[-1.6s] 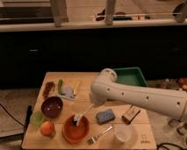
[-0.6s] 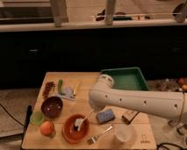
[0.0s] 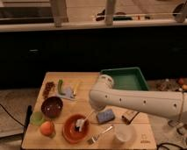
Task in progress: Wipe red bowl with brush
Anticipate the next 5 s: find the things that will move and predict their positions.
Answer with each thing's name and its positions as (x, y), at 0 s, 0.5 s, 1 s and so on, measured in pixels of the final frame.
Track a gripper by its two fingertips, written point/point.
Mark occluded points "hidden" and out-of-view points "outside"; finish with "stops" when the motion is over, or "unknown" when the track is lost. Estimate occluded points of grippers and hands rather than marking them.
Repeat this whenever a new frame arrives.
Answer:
white dish brush: (86, 118) (85, 121) (84, 123) (84, 124) (86, 120) (76, 120) (80, 122) (87, 122) (81, 120) (78, 121) (85, 122)
robot's right gripper: (95, 111)/(94, 110) (90, 108)/(90, 108) (84, 114)/(83, 114) (93, 116)/(92, 115) (94, 111)/(93, 110) (83, 110)/(81, 110) (86, 114)/(85, 113) (96, 112)/(95, 111) (88, 109)/(87, 109) (82, 112)/(81, 111) (95, 114)/(94, 113)

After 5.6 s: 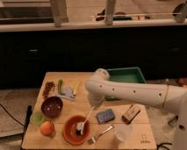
white dish brush: (85, 121) (77, 122) (81, 126) (86, 124) (83, 121) (82, 125) (83, 127) (84, 126) (83, 124) (81, 122) (81, 122)
robot's right gripper: (95, 110)/(94, 109) (84, 111)/(83, 110) (91, 115)/(90, 115) (97, 114)/(96, 113) (91, 109)/(90, 108) (87, 113)/(86, 112) (94, 117)/(93, 116) (96, 112)/(95, 112) (92, 108)/(91, 108) (89, 109)/(88, 108) (89, 109)/(88, 108)

